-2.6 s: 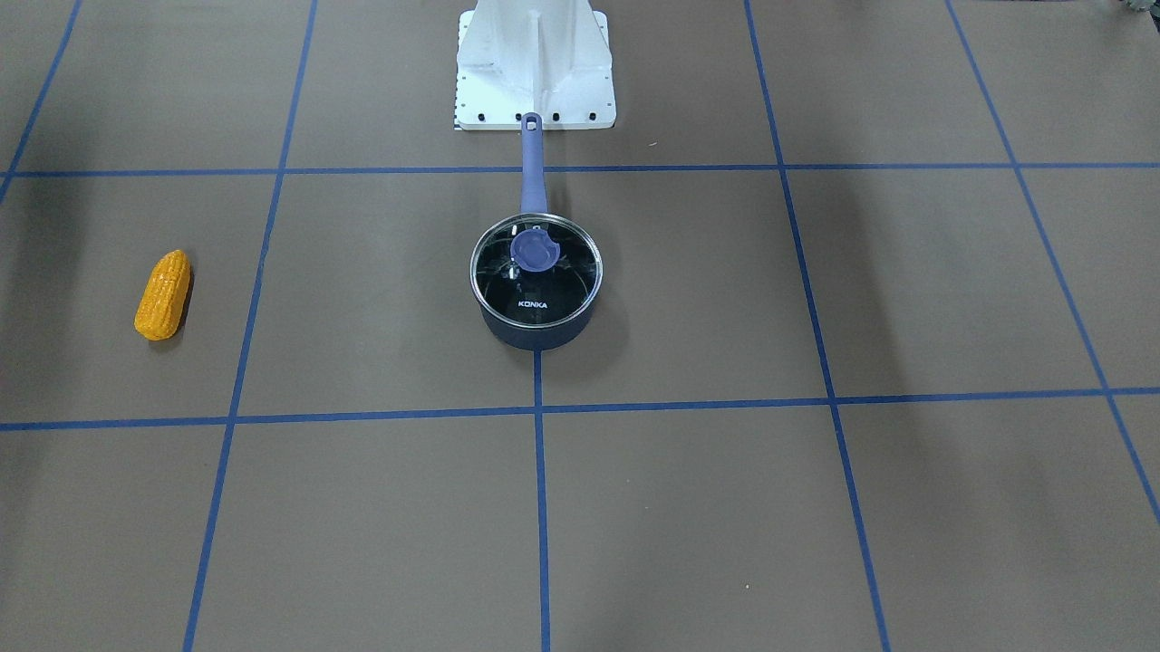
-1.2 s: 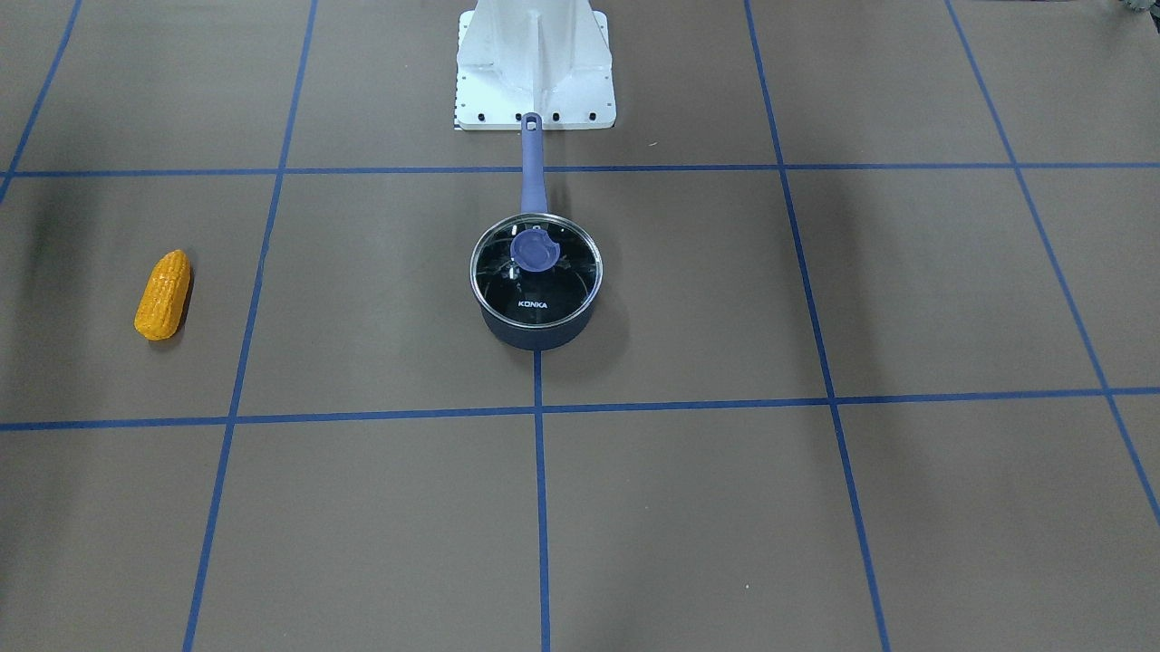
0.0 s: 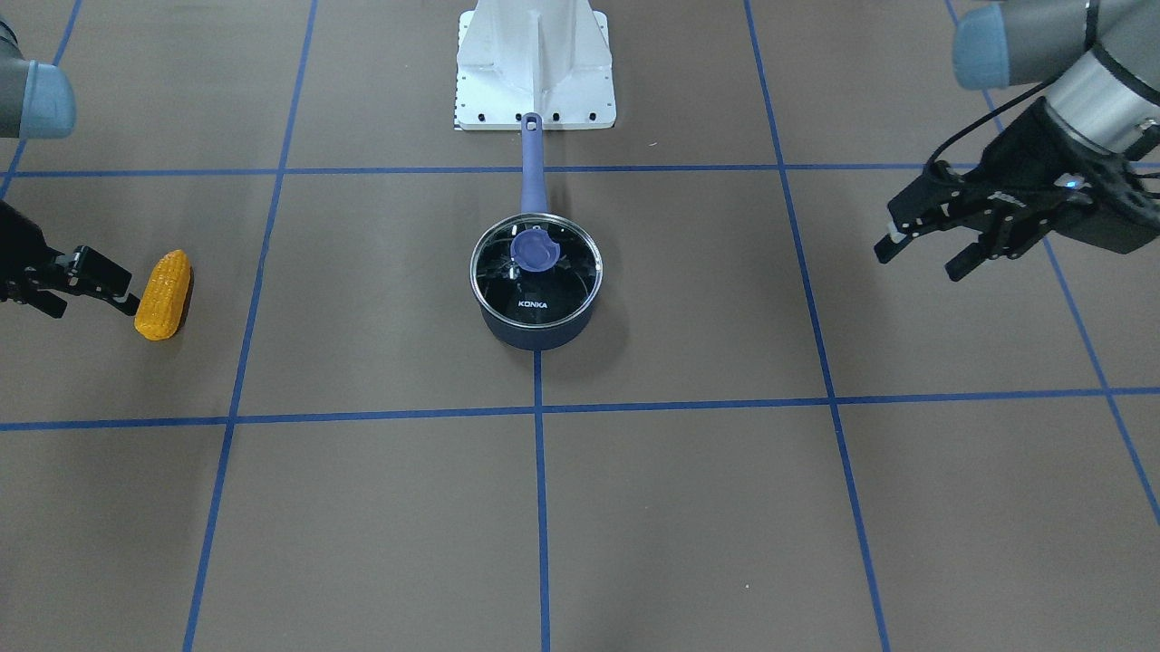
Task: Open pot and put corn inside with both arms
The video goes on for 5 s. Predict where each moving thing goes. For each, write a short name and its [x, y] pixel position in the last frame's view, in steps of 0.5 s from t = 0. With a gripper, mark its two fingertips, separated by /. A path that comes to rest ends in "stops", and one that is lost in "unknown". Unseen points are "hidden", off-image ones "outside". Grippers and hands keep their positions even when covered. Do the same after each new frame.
robot's left gripper: [950, 275]/[883, 257] [797, 243]/[723, 232] [693, 218]/[618, 212] [627, 232]/[553, 229] [601, 244]/[528, 241] [585, 257]/[513, 256] [578, 271]/[509, 272] [573, 269]/[506, 269] [571, 270]/[511, 270] [560, 272]/[521, 272] [560, 271]/[520, 270]
robot's right gripper: [132, 310]/[64, 312] [162, 299]/[95, 302] [169, 290]/[104, 294] [185, 292]/[121, 294] [190, 297]/[128, 299] [186, 300]/[157, 302] [185, 296]/[156, 298] [170, 297]/[141, 299] [166, 300]/[137, 302] stops

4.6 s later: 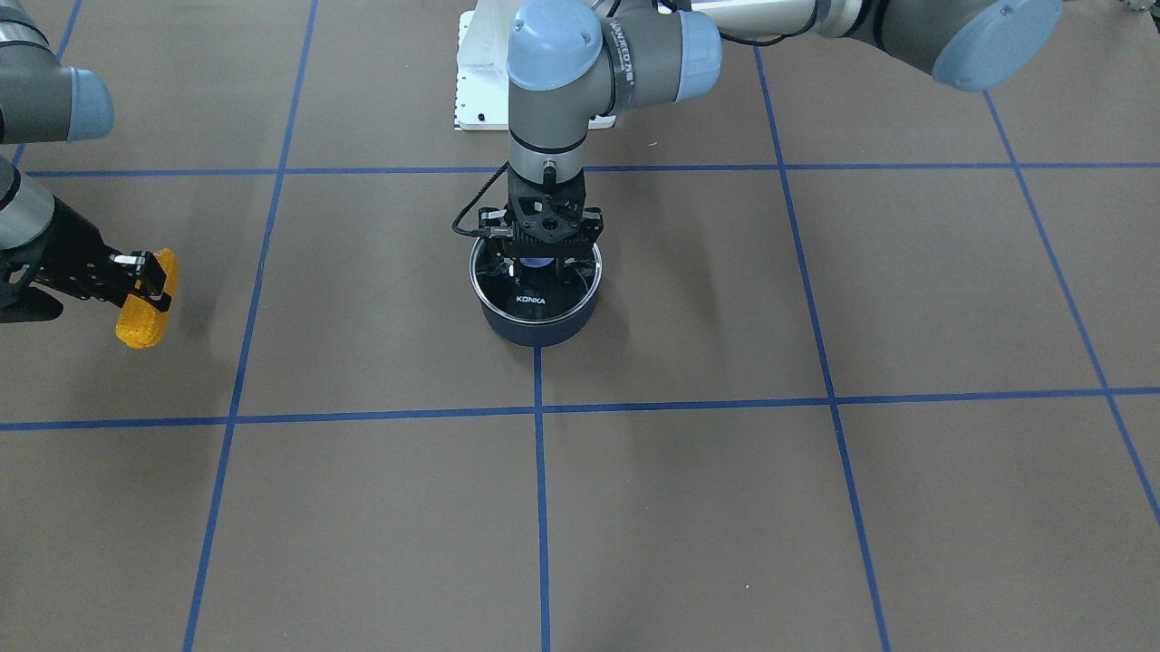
yellow corn cob: [147, 299] [147, 301] [146, 302] [145, 302] [145, 302] [145, 302] [184, 307] [228, 313] [290, 308] [411, 278] [472, 264]
glass lid with blue knob: [536, 266] [536, 266] [536, 266] [537, 266] [538, 261] [540, 256] [604, 243] [679, 229] [736, 241] [861, 278] [918, 294]
robot's left gripper: [560, 271]/[521, 271] [562, 271]/[519, 271] [570, 268]/[513, 268] [573, 263]/[513, 263] [568, 259]/[514, 258] [564, 247]/[518, 246] [590, 231]/[543, 226] [699, 220]/[652, 210] [807, 248]/[761, 235] [903, 282]/[858, 265] [971, 295]/[928, 277]
robot's right gripper: [166, 305]/[137, 306] [167, 308]/[137, 309] [166, 308]/[136, 309] [166, 309]/[137, 310] [166, 309]/[137, 310] [165, 310]/[136, 311] [176, 314]/[146, 315] [240, 322]/[211, 321] [348, 312]/[318, 309] [439, 286]/[409, 282] [502, 262]/[472, 257]

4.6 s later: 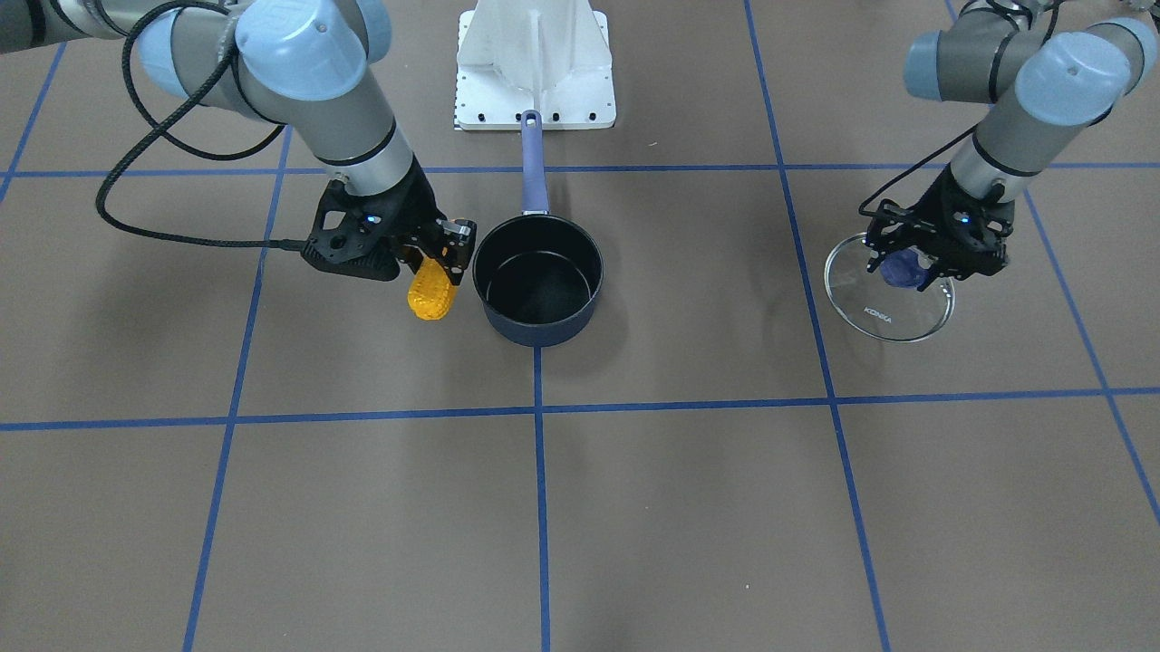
yellow corn cob: [437, 272] [481, 262] [520, 254] [521, 258] [522, 262] [523, 264] [525, 263] [529, 275] [533, 288] stops
glass lid with blue knob: [888, 286] [925, 296] [959, 304] [959, 306] [959, 307] stops
robot's left gripper: [917, 286]/[873, 269] [976, 296]/[934, 278] [987, 307]/[945, 288] [986, 309]/[945, 290] [986, 309]/[945, 290] [987, 311]/[945, 292] [993, 313]/[938, 288] [997, 309]/[940, 281] [1058, 316]/[996, 287] outside/[1123, 304] outside
robot's right gripper: [455, 280]/[425, 276] [510, 258]/[479, 254] [535, 261]/[505, 256] [537, 264]/[508, 259] [536, 267]/[506, 262] [536, 269]/[507, 264] [537, 268]/[508, 262] [555, 274]/[499, 267] [482, 331]/[410, 326] [245, 387]/[161, 392] [46, 380]/outside

